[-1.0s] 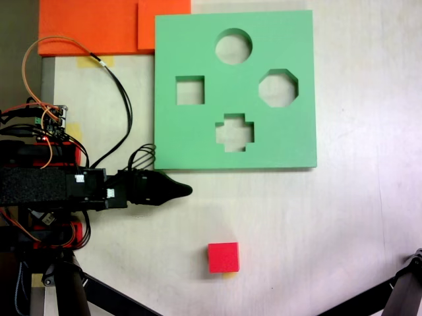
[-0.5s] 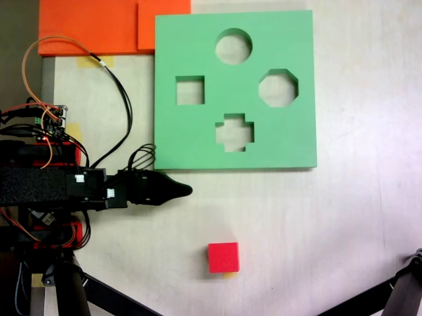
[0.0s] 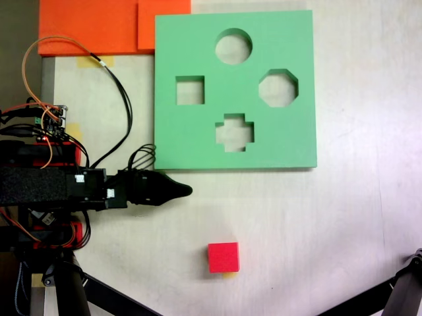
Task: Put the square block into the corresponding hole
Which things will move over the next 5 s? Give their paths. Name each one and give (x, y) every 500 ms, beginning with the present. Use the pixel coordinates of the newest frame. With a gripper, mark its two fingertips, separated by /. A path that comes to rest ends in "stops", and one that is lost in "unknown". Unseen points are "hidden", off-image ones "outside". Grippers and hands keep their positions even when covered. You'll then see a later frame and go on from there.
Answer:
red square block: (224, 257) (224, 257) (224, 257) (224, 257) (224, 255) (224, 251) (219, 250) (206, 203) (186, 122) (189, 89) (190, 78)
robot gripper: (192, 190)/(189, 190) (174, 235)/(176, 205) (183, 260)/(187, 217) (199, 281)/(205, 228) (209, 278)/(213, 232) (218, 269)/(220, 233) (216, 266)/(217, 234) (198, 221)/(198, 187) (178, 140)/(178, 105) (184, 106)/(184, 71) (185, 95)/(186, 63)

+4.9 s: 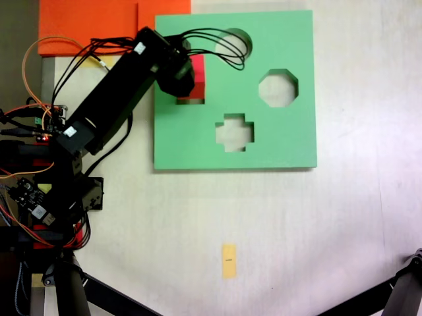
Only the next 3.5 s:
red square block: (190, 77) (191, 80) (193, 84) (190, 86) stops
robot gripper: (185, 94)/(185, 63) (186, 97)/(187, 66) (187, 99)/(189, 69) (198, 110)/(187, 70) (214, 149)/(191, 105) (204, 204)/(181, 170) (194, 194)/(191, 192) (192, 183)/(189, 184)

